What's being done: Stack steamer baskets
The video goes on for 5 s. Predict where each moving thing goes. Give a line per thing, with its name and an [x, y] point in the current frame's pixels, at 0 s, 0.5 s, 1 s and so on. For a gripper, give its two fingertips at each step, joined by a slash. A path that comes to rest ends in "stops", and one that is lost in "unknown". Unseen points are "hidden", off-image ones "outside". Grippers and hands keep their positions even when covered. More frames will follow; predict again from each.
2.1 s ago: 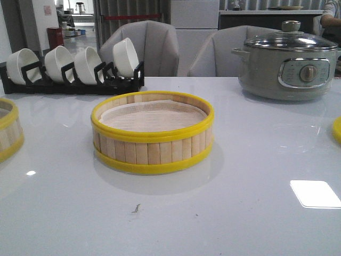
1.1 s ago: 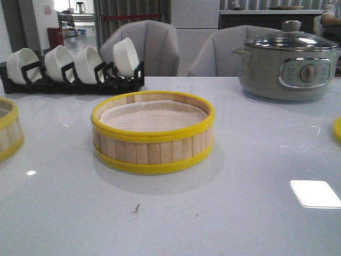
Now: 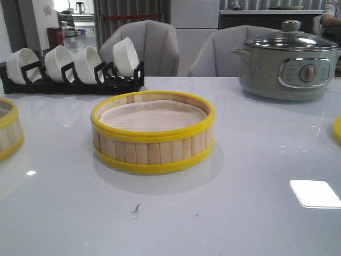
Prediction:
bamboo steamer basket with yellow rims: [9, 130] [9, 130] [9, 130] [17, 112] [26, 89] [36, 66] [133, 85] [149, 99] stops
left gripper: outside outside [11, 117]/[21, 117] [28, 99]/[39, 99] [51, 75]/[63, 75] [74, 52]/[86, 52] [182, 74]/[194, 76] [198, 99]/[211, 101] [199, 77]/[218, 81] [200, 55]/[225, 59] [201, 40]/[229, 44]

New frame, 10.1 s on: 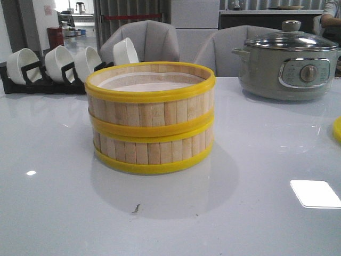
woven steamer lid with yellow rim: [337, 130] [337, 130] [337, 130] [337, 130] [337, 130] [335, 125] [313, 105] [227, 81] [152, 61] [152, 69] [152, 75]
right gripper: outside outside outside outside outside outside outside outside [148, 38]/[164, 37] [147, 47]/[162, 47] [147, 53]/[161, 53]

